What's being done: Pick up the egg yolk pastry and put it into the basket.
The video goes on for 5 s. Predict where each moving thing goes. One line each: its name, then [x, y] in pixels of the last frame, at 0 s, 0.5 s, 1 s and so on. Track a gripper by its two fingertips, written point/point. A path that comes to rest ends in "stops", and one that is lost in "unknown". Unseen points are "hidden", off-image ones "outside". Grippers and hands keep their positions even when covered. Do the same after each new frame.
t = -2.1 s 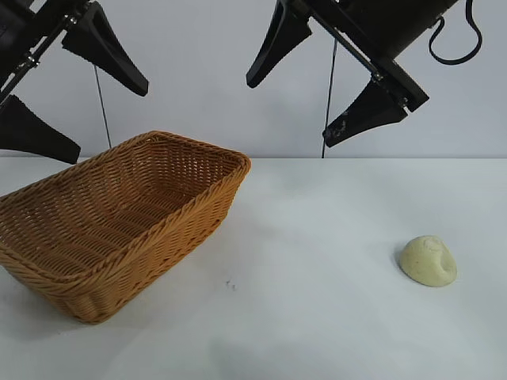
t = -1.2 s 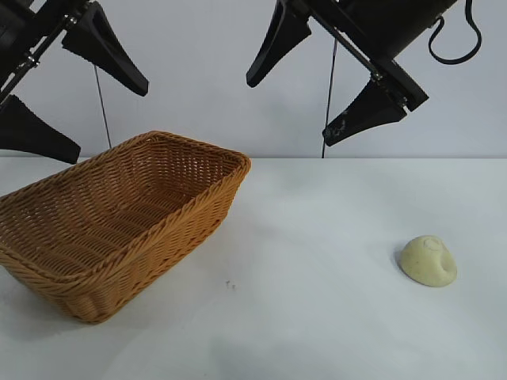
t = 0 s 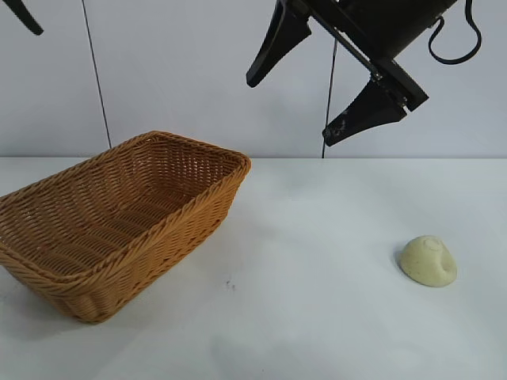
wicker basket: [120, 222] [120, 222] [120, 222] [120, 222] [122, 222] [140, 218] [177, 202] [195, 189] [206, 204] [211, 237] [212, 240]
robot's left gripper: outside/[21, 45] outside outside/[20, 186] outside/[38, 238] [16, 315]/[70, 272] [41, 301]/[50, 293] [74, 251]/[83, 245] [86, 221]/[95, 216] [101, 222]/[110, 219] [112, 259]/[120, 257] [106, 264]/[134, 255]

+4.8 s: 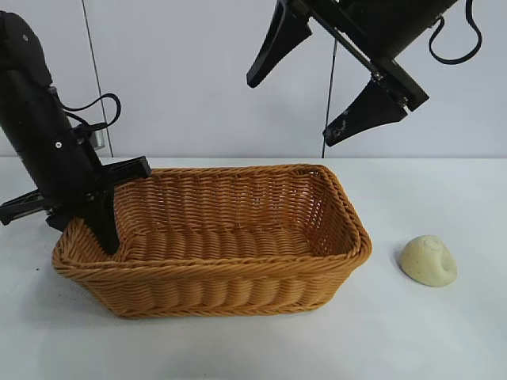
robot's left gripper: [113, 261]/[122, 259] [94, 267]/[145, 251] [95, 166]/[146, 150] [26, 109]/[81, 111] outside/[19, 103] outside outside stops
robot's right gripper: [267, 104]/[315, 140] [267, 104]/[315, 140] [267, 104]/[315, 140] [267, 104]/[315, 140] [267, 103]/[315, 139] [267, 103]/[315, 139] [267, 103]/[315, 139] [268, 102]/[315, 137] [315, 93]/[366, 111] [413, 102]/[468, 115] [430, 151]/[486, 164]

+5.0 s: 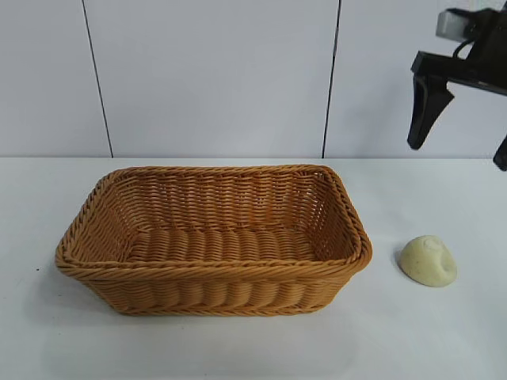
pale yellow egg yolk pastry: [428, 261] [428, 261] [428, 261] [433, 240] [443, 179] [389, 120] [275, 119] [214, 203] [216, 240] [216, 246] [216, 248]
robot's right gripper: [429, 160]/[485, 173] [424, 238]/[480, 251] [404, 270]/[457, 282] [426, 275]/[441, 279] [439, 196]/[452, 199] [399, 116]/[411, 120] [260, 120]/[273, 123] [204, 209]/[216, 210] [194, 245]/[232, 248] [196, 194]/[249, 190] [256, 131]/[306, 125]

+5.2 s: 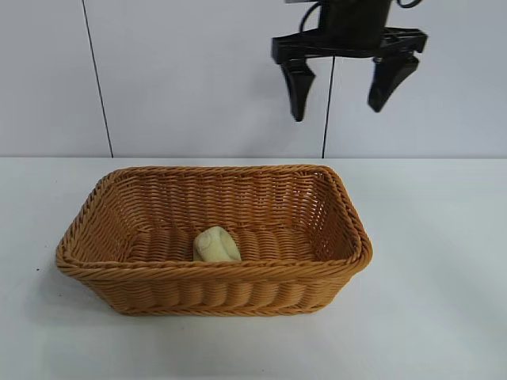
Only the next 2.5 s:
robot's right gripper: [309, 122]/[358, 116] [436, 111]/[488, 111] [463, 126]/outside outside outside outside

